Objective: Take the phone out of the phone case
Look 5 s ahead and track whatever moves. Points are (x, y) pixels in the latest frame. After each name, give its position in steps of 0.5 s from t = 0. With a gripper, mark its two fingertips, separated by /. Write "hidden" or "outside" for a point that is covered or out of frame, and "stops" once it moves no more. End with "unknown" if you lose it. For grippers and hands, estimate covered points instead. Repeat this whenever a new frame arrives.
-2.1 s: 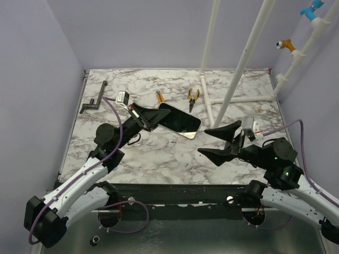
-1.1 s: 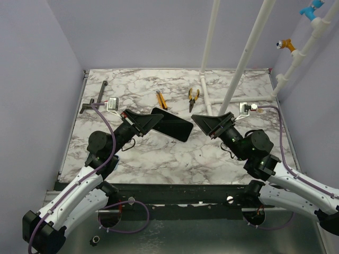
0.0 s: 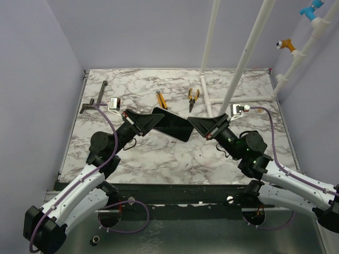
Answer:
black smartphone: (172, 124) (172, 124) (171, 121) (169, 118) (169, 120) (170, 120) (170, 121) (169, 122) (169, 122) (168, 122) (166, 117)
clear phone case: (172, 124) (172, 124) (171, 121) (169, 118) (169, 120) (170, 120) (170, 121) (169, 122) (169, 122) (168, 122) (166, 117)
robot's left gripper: (163, 113)/(163, 113) (163, 113)/(163, 113) (163, 111)/(162, 111) (161, 108)/(161, 108) (161, 108)/(160, 108) (160, 110)/(160, 110) (160, 111)/(160, 111) (160, 111)/(160, 111) (160, 112)/(160, 112) (158, 111)/(158, 111) (157, 107)/(157, 107)
robot's right gripper: (189, 117)/(189, 118) (189, 117)/(189, 117) (187, 113)/(187, 113) (186, 109)/(185, 109) (187, 112)/(185, 111) (185, 111)/(184, 112) (185, 111)/(185, 113) (185, 112)/(185, 113) (184, 113)/(184, 114) (182, 112)/(181, 112) (182, 108)/(181, 108)

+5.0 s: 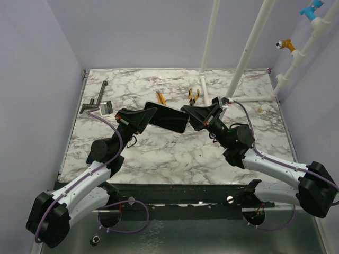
robot's left gripper: (157, 107)/(157, 107) (158, 106)/(158, 106) (160, 108)/(160, 108) (161, 109)/(161, 109) (161, 109)/(161, 109) (161, 108)/(161, 108) (160, 107)/(160, 107) (161, 105)/(161, 105) (160, 101)/(160, 101) (161, 100)/(160, 100) (162, 103)/(161, 103)
robot's right gripper: (182, 108)/(181, 108) (182, 108)/(181, 108) (187, 110)/(184, 111) (188, 110)/(187, 114) (186, 112)/(186, 114) (183, 112)/(183, 114) (183, 113)/(183, 114) (184, 111)/(183, 111) (183, 107)/(182, 107) (184, 106)/(183, 106) (205, 111)/(197, 111)

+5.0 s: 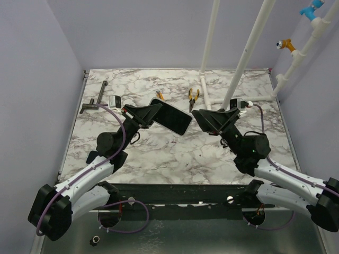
black smartphone: (171, 116) (167, 121) (169, 128) (169, 132) stops
clear phone case: (171, 116) (167, 121) (169, 128) (169, 132) stops
robot's left gripper: (161, 103)/(161, 103) (159, 107)/(158, 107) (162, 117)/(162, 117) (161, 121)/(161, 120) stops
robot's right gripper: (200, 110)/(193, 111) (217, 107)/(217, 111) (203, 119)/(215, 129) (208, 130)/(216, 137) (189, 134)/(195, 137) (190, 134)/(193, 136) (188, 136)/(191, 137) stops

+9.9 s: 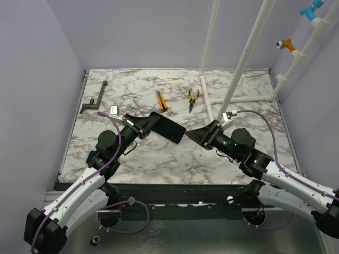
black smartphone: (167, 128) (168, 127) (169, 127) (169, 128) (169, 130) (178, 134) (188, 139) (189, 145) stops
clear phone case: (167, 128) (168, 127) (169, 127) (169, 128) (169, 130) (178, 135) (188, 140) (189, 145) stops
robot's left gripper: (159, 117)/(159, 116) (160, 116)/(160, 115) (161, 116)/(161, 115) (162, 117)/(162, 116) (162, 119)/(162, 117) (159, 122)/(159, 114) (138, 118)/(151, 110) (167, 137)/(186, 144) (175, 142)/(192, 154) (179, 141)/(193, 150) (179, 142)/(192, 150)
robot's right gripper: (186, 132)/(189, 135) (183, 130)/(185, 133) (177, 132)/(178, 134) (178, 133)/(178, 135) (177, 134)/(177, 134) (178, 136)/(178, 136) (195, 139)/(195, 139) (196, 149)/(196, 149) (194, 144)/(194, 145) (193, 145)/(193, 145) (190, 147)/(191, 147)

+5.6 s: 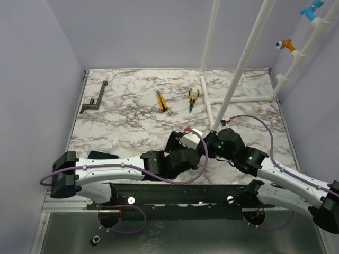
black smartphone: (189, 142) (187, 142) (188, 142) (188, 142) (190, 143) (192, 144) (193, 146) (193, 145) (189, 144) (179, 146) (173, 147)
clear phone case: (189, 143) (187, 143) (188, 143) (188, 143) (190, 144) (192, 145) (193, 147) (195, 147) (197, 147) (205, 148) (210, 149)
robot's left gripper: (179, 142)/(195, 151) (184, 144)/(195, 152) (182, 142)/(199, 153) (182, 142)/(198, 152) (182, 141)/(195, 149) (187, 143)/(193, 148) (189, 144)/(189, 145) (189, 143)/(189, 143) (188, 139)/(188, 140) (177, 141)/(177, 142) (175, 146)/(176, 146)
robot's right gripper: (192, 147)/(192, 147) (192, 145)/(192, 145) (194, 145)/(194, 146) (193, 146)/(194, 146) (194, 145)/(194, 146) (195, 147)/(196, 147) (198, 148)/(198, 148) (200, 148)/(201, 149) (208, 150)/(208, 151) (214, 157)/(214, 158) (213, 152)/(213, 153)

